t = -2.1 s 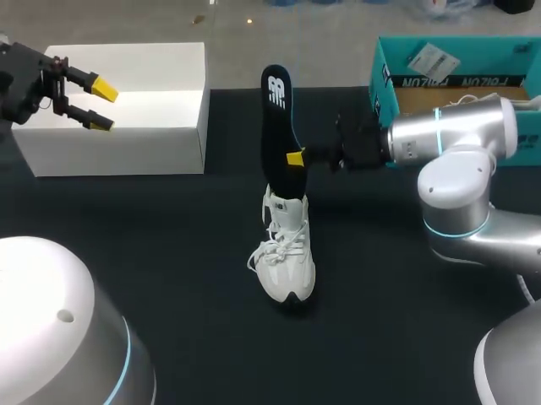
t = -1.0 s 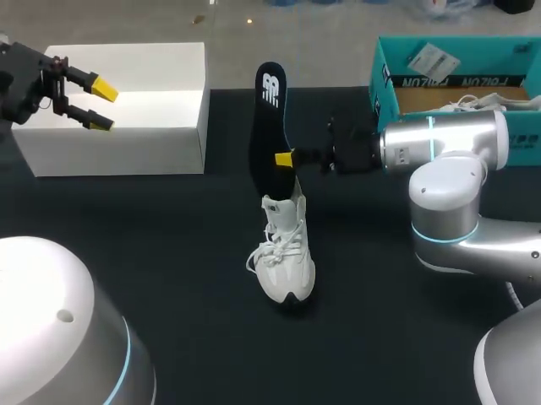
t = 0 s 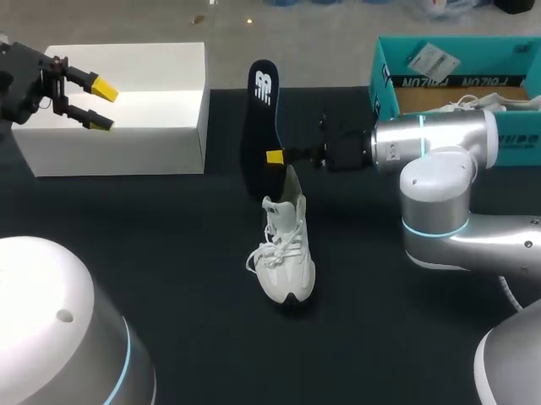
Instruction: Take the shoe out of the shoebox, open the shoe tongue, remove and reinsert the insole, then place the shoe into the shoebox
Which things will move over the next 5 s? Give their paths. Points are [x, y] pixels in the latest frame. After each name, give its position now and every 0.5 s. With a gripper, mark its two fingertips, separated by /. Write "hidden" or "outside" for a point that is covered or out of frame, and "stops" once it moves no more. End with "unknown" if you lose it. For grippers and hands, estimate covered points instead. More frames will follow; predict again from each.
black insole: [262, 134] [279, 119] [293, 126] [289, 112] [280, 119] [282, 134] [286, 150] [287, 161] [286, 168] [284, 169] [285, 178]
robot's right gripper: [267, 157]/[268, 157] [283, 138]/[284, 137] [302, 150]/[302, 150] [295, 134]/[296, 133] [282, 144]/[283, 143] [287, 158]/[287, 157] [291, 172]/[292, 171] [293, 193]/[293, 192] [289, 187]/[293, 181] [287, 165]/[289, 162] [290, 179]/[290, 179]

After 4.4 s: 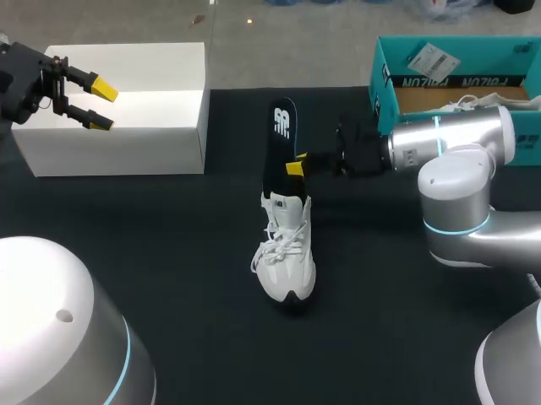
black insole: [284, 167] [285, 176] [285, 185] [286, 193] [286, 202] [286, 210] [285, 212] [285, 220] [285, 227] [285, 231] [285, 234]
robot's right gripper: [287, 169]/[290, 164] [289, 173]/[289, 173] [293, 195]/[293, 195] [287, 177]/[291, 171] [288, 178]/[288, 178] [291, 196]/[292, 195] [284, 175]/[289, 170] [285, 178]/[286, 177] [291, 199]/[291, 199] [282, 191]/[292, 181] [283, 190]/[284, 190]

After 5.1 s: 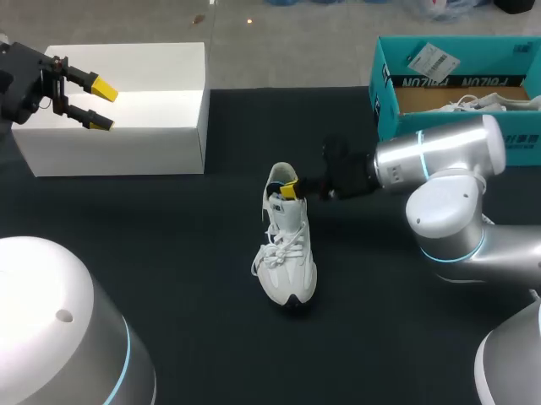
robot's right gripper: [282, 192]/[283, 192] [284, 197]/[284, 196] [279, 197]/[291, 182] [280, 193]/[288, 183] [282, 188]/[282, 187] [281, 190]/[281, 190] [281, 191]/[286, 184] [283, 190]/[300, 168] [296, 177]/[300, 172] [300, 169]/[300, 169] [302, 181]/[302, 181]

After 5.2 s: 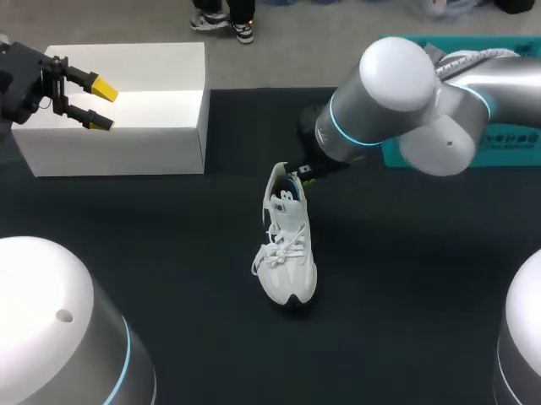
robot's right gripper: [303, 180]/[304, 180] [297, 186]/[297, 186] [289, 179]/[289, 179] [294, 189]/[294, 189] [291, 198]/[291, 198] [295, 194]/[295, 194] [302, 202]/[302, 202] [294, 210]/[294, 210] [289, 211]/[289, 211] [281, 214]/[281, 214] [277, 211]/[277, 211]

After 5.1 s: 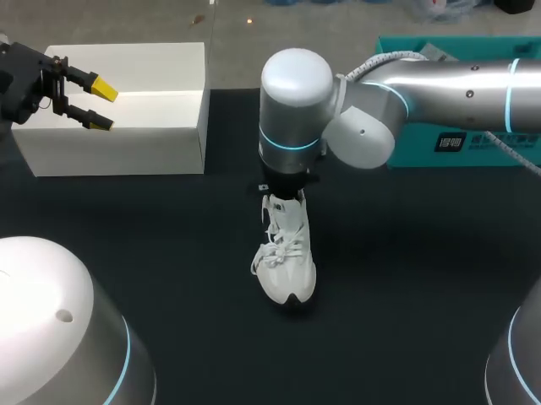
robot's right gripper: [280, 208]/[280, 208] [285, 200]/[285, 200] [288, 200]/[288, 200] [294, 210]/[294, 210] [291, 197]/[291, 197] [294, 204]/[294, 204] [288, 208]/[288, 208] [293, 200]/[293, 200] [293, 201]/[293, 201] [290, 210]/[293, 210] [269, 213]/[302, 212]

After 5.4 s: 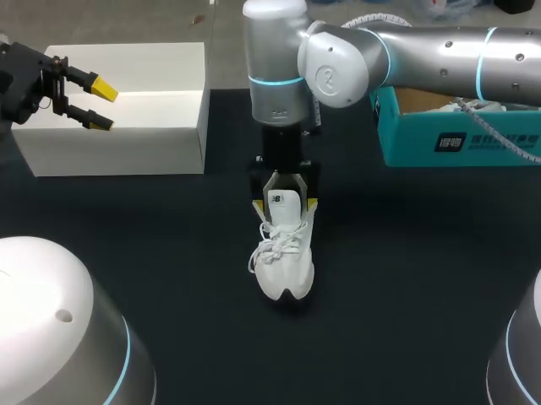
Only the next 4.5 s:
robot's right gripper: [265, 212]/[306, 211] [268, 214]/[310, 214] [267, 220]/[310, 220] [271, 222]/[315, 223] [276, 214]/[305, 216] [289, 213]/[289, 213] [286, 211]/[286, 211] [287, 217]/[287, 217] [284, 210]/[284, 210] [287, 209]/[287, 209]

